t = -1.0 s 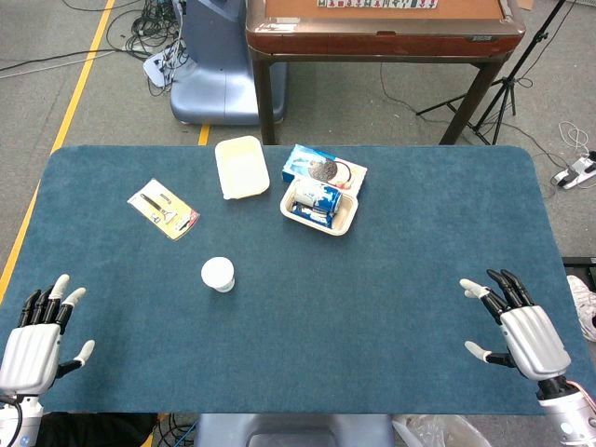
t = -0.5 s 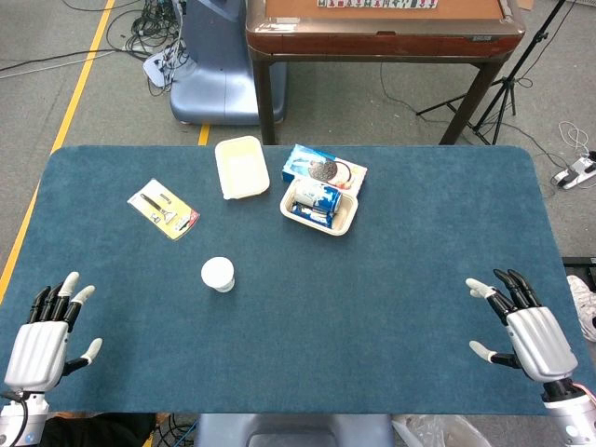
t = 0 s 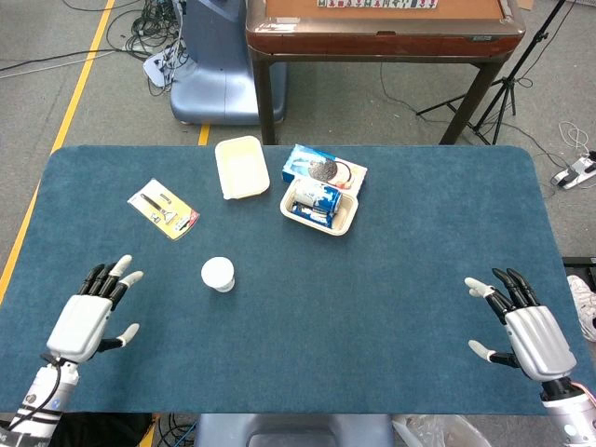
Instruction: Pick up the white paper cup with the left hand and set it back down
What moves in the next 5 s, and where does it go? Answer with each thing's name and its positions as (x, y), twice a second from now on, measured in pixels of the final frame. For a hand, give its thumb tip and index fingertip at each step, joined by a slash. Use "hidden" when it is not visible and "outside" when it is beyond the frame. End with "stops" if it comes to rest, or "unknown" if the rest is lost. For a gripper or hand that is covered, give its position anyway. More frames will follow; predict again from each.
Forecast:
white paper cup: (219, 275) (219, 275) (219, 275) (219, 275) (220, 275) (230, 276) (246, 279) (241, 277) (231, 277) stops
left robot hand: (137, 325)/(142, 274) (183, 308)/(199, 255) (209, 298)/(227, 250) (213, 292)/(229, 252) (214, 291)/(227, 255) (224, 288)/(234, 257) (237, 289)/(246, 261) (229, 289)/(237, 260) (221, 293)/(234, 252) (229, 293)/(245, 255) (236, 294)/(249, 256)
right robot hand: (470, 342)/(470, 291) (471, 344)/(471, 293) (474, 344)/(475, 294) (476, 344)/(477, 294) (478, 344)/(478, 295) (480, 345)/(481, 295) (481, 345)/(483, 296) (481, 346)/(484, 296) (482, 347)/(485, 297) (486, 348)/(489, 298) (491, 349)/(495, 299)

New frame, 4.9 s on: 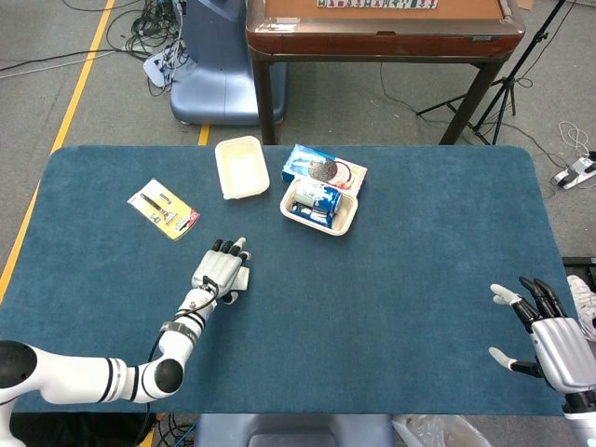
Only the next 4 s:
white paper cup: (229, 277) (229, 277) (227, 279) (237, 276) (249, 276) (237, 277) (224, 277) stops
left robot hand: (237, 294)/(250, 256) (235, 291)/(245, 255) (233, 293)/(243, 260) (240, 287)/(246, 262) (253, 285)/(258, 259) (238, 288)/(246, 260) (219, 288)/(226, 242) (192, 276)/(197, 226) (116, 309)/(107, 258)

